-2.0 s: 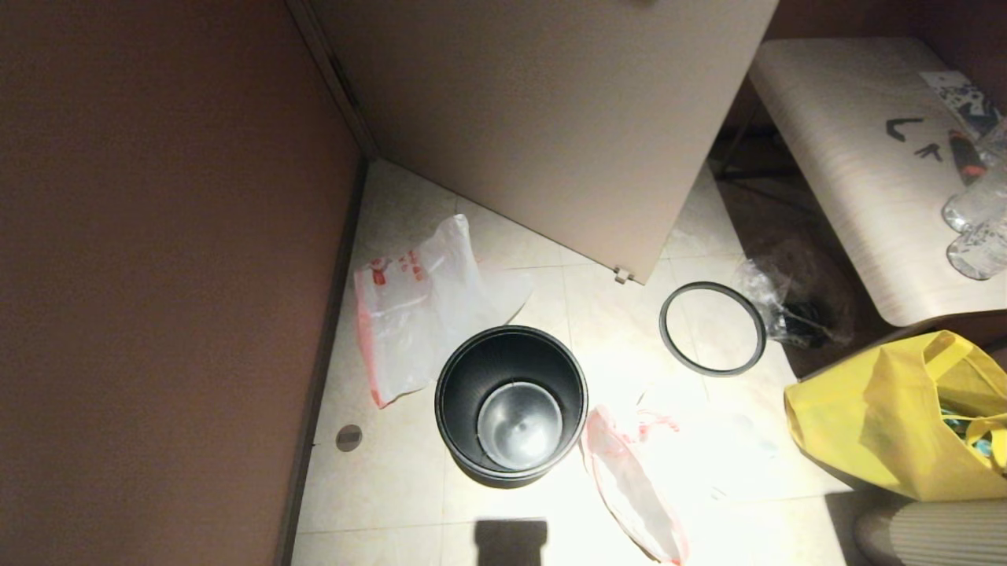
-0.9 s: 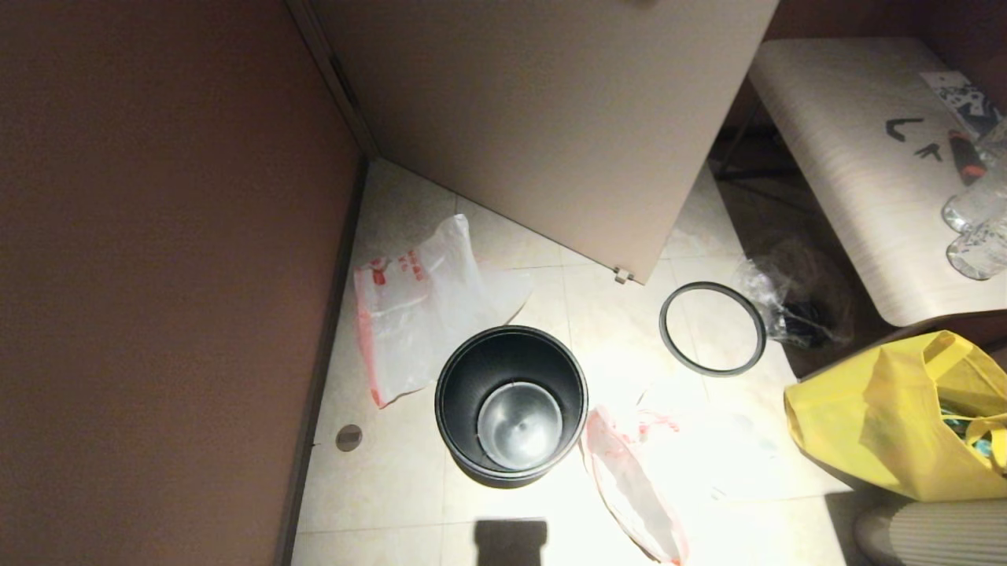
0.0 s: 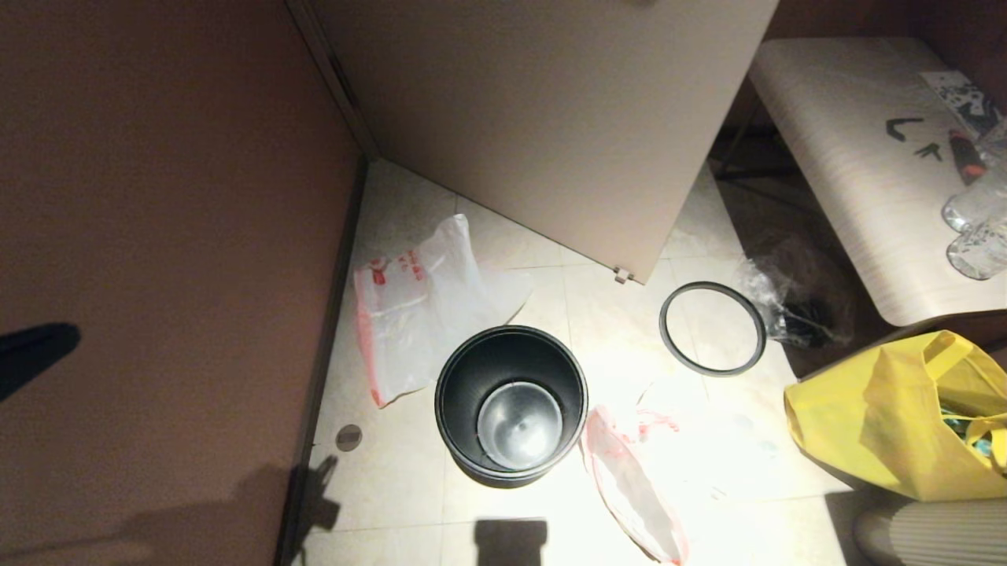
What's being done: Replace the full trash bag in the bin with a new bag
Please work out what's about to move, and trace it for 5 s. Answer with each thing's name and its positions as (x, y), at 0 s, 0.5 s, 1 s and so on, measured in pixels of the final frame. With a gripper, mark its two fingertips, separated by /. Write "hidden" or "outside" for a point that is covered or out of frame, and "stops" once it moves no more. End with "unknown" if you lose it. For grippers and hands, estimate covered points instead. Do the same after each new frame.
robot's left gripper: (74, 335)/(76, 336) (310, 207)/(312, 208) (423, 247)/(424, 247) (447, 289)/(448, 289) (413, 318)/(414, 318) (403, 366)/(404, 366) (395, 417)/(396, 416) (376, 459)/(377, 459) (389, 404)/(390, 404) (385, 392)/(385, 392) (384, 409)/(394, 414)

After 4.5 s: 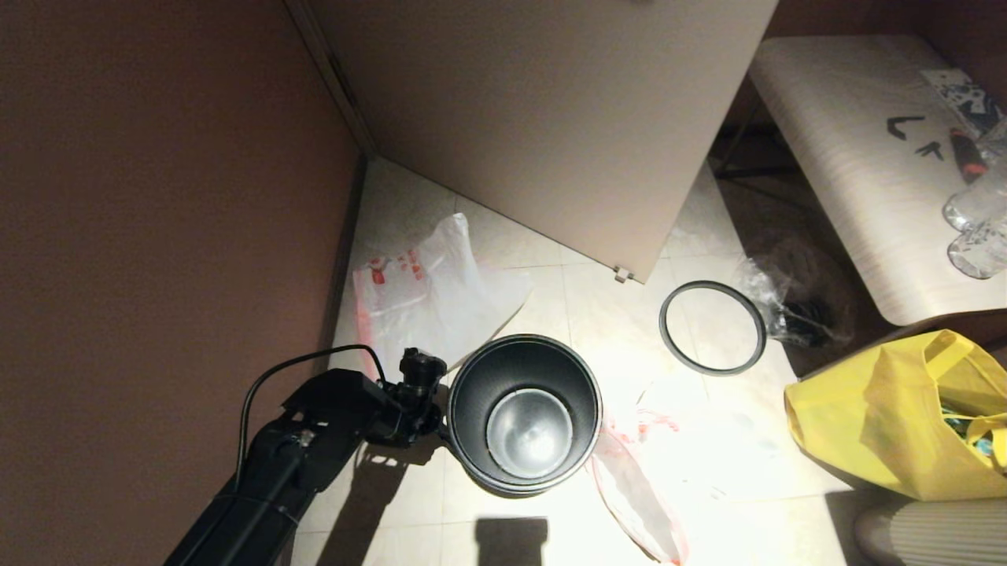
black trash bin: (526, 415) (526, 415) (526, 415) (526, 415) (529, 417) (529, 417) (528, 420) (528, 433) (527, 449) (526, 478) (526, 480)
white plastic bag with red print: (428, 310) (428, 310) (428, 310) (428, 310) (428, 310) (428, 310) (428, 312) (427, 320) (426, 329) (422, 348) (422, 349)
robot's left gripper: (384, 392)/(385, 392) (384, 408)/(396, 414) (382, 397)/(412, 411) (393, 383)/(419, 390) (406, 407)/(406, 407) (392, 421)/(393, 421) (392, 416)/(393, 416) (399, 427)/(400, 427) (399, 429)/(400, 429) (400, 415)/(401, 415) (410, 355)/(411, 355)

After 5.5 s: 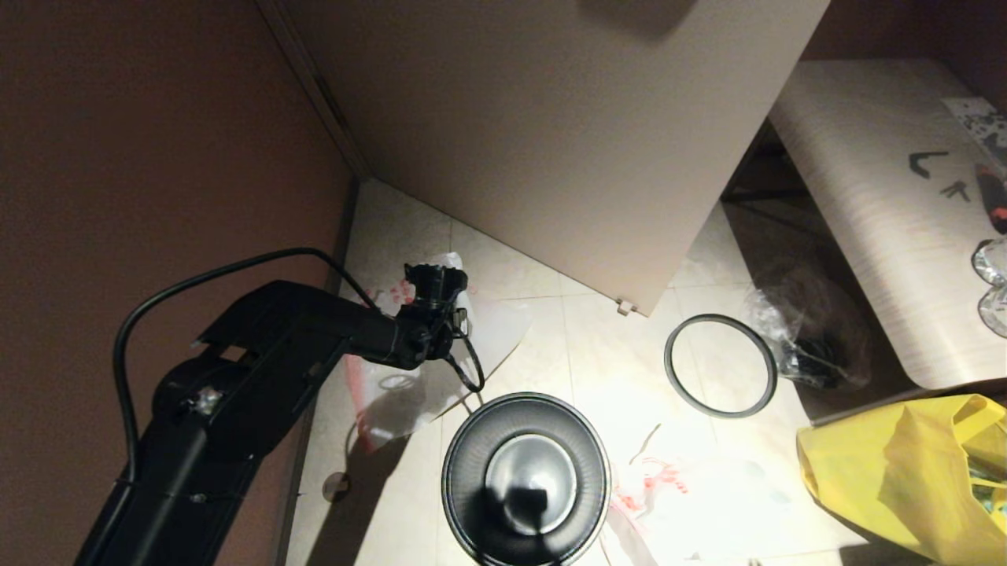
white plastic bag with red print: (422, 349) (422, 349) (422, 349) (424, 349) (425, 349) (423, 353) (420, 358) (415, 385) (426, 396) (458, 421) (481, 469)
robot's left gripper: (436, 318)/(437, 318) (441, 315)/(473, 314) (441, 319)/(482, 321) (431, 335)/(476, 338) (423, 336)/(470, 338) (436, 338)/(459, 339) (443, 347)/(444, 347) (427, 367)/(428, 366) (402, 350)/(403, 350) (414, 403)/(415, 404) (424, 459)/(426, 459)

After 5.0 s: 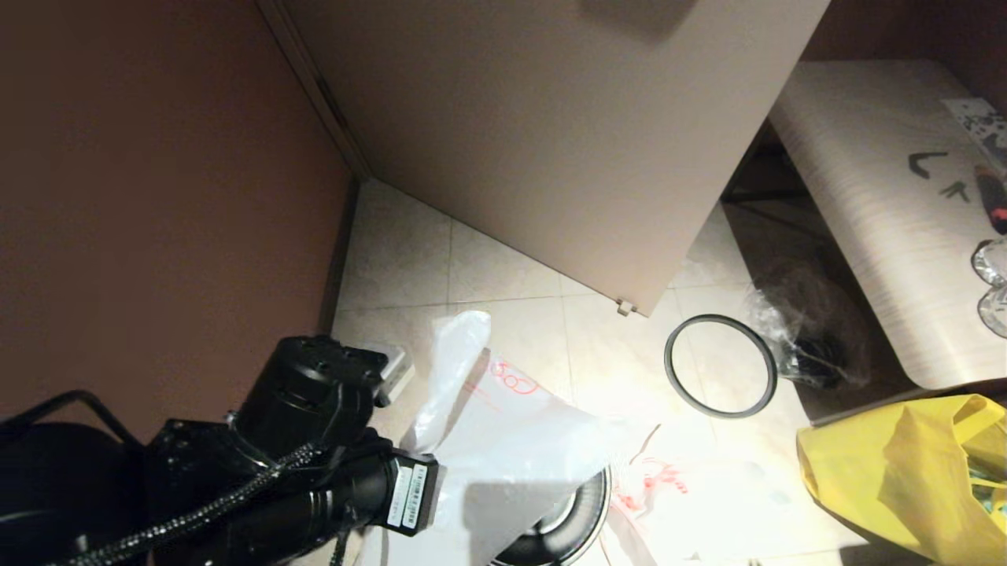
black trash bin: (526, 480) (526, 480) (526, 480) (526, 479) (526, 476) (506, 473) (505, 473) (502, 467) (498, 457) (492, 453) (488, 456)
white plastic bag with red print: (481, 469) (502, 480) (496, 483) (488, 474) (489, 467) (481, 454) (478, 453) (473, 453) (466, 454) stops
robot's left gripper: (424, 459)/(426, 459) (485, 504)/(486, 505) (537, 481)/(538, 482) (526, 455)/(527, 455) (508, 444)/(509, 445) (503, 446)/(504, 447) (468, 458)/(469, 459) (482, 447)/(482, 447) (474, 475)/(474, 476) (468, 472)/(468, 473) (460, 461)/(467, 475)

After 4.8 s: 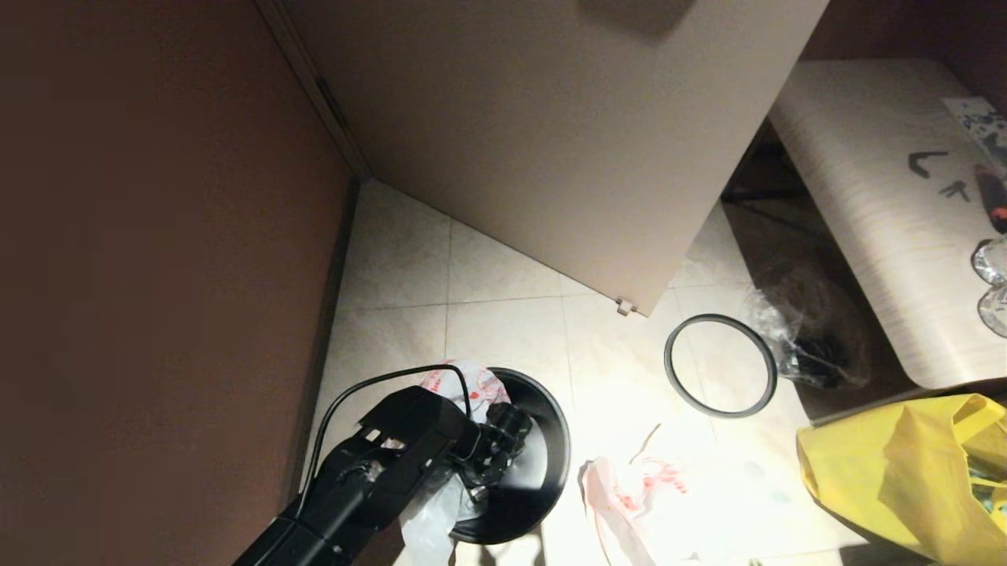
robot's left gripper: (464, 469)/(465, 470) (454, 456)/(471, 484) (438, 457)/(472, 501) (414, 475)/(450, 506) (414, 483)/(415, 484) (389, 472)/(418, 474) (396, 453)/(437, 455) (415, 447)/(417, 447) (407, 453)/(409, 453) (400, 457)/(411, 458) (385, 446)/(429, 448)

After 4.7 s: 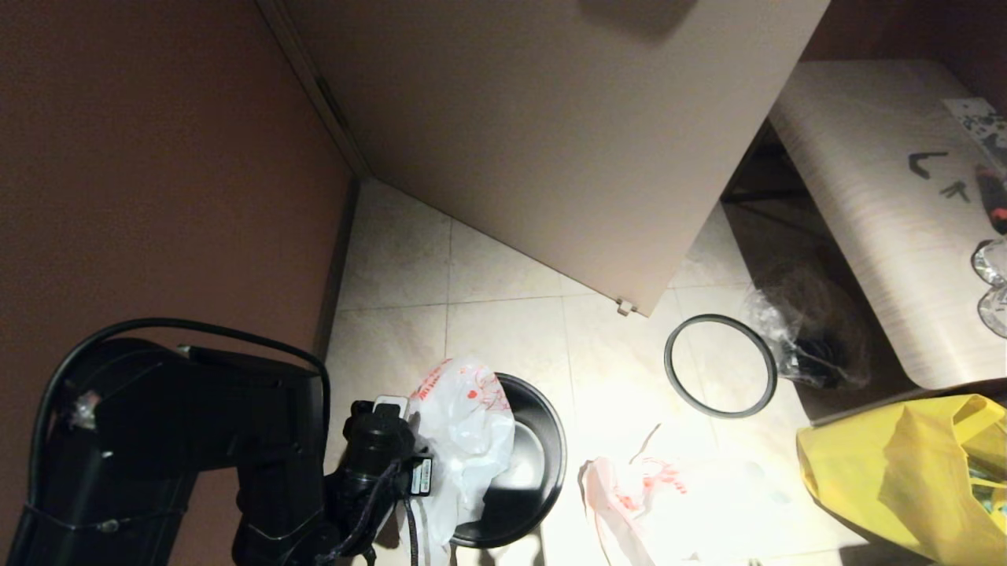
black trash bin: (483, 461) (483, 460) (486, 456) (484, 450) (483, 439) (497, 393) (515, 400) (530, 436) (544, 415) stops
white plastic bag with red print: (453, 453) (453, 453) (456, 451) (449, 447) (452, 437) (464, 390) (483, 400) (504, 435) (508, 431) (512, 437) (513, 439)
robot's left gripper: (391, 452)/(422, 454) (390, 441)/(428, 443) (409, 442)/(411, 442) (404, 439)/(407, 439) (407, 425)/(409, 425) (417, 371)/(419, 371) (427, 368)/(428, 368) (446, 377)/(447, 377) (444, 379)/(445, 379) (442, 386)/(443, 386) (425, 403)/(447, 403)

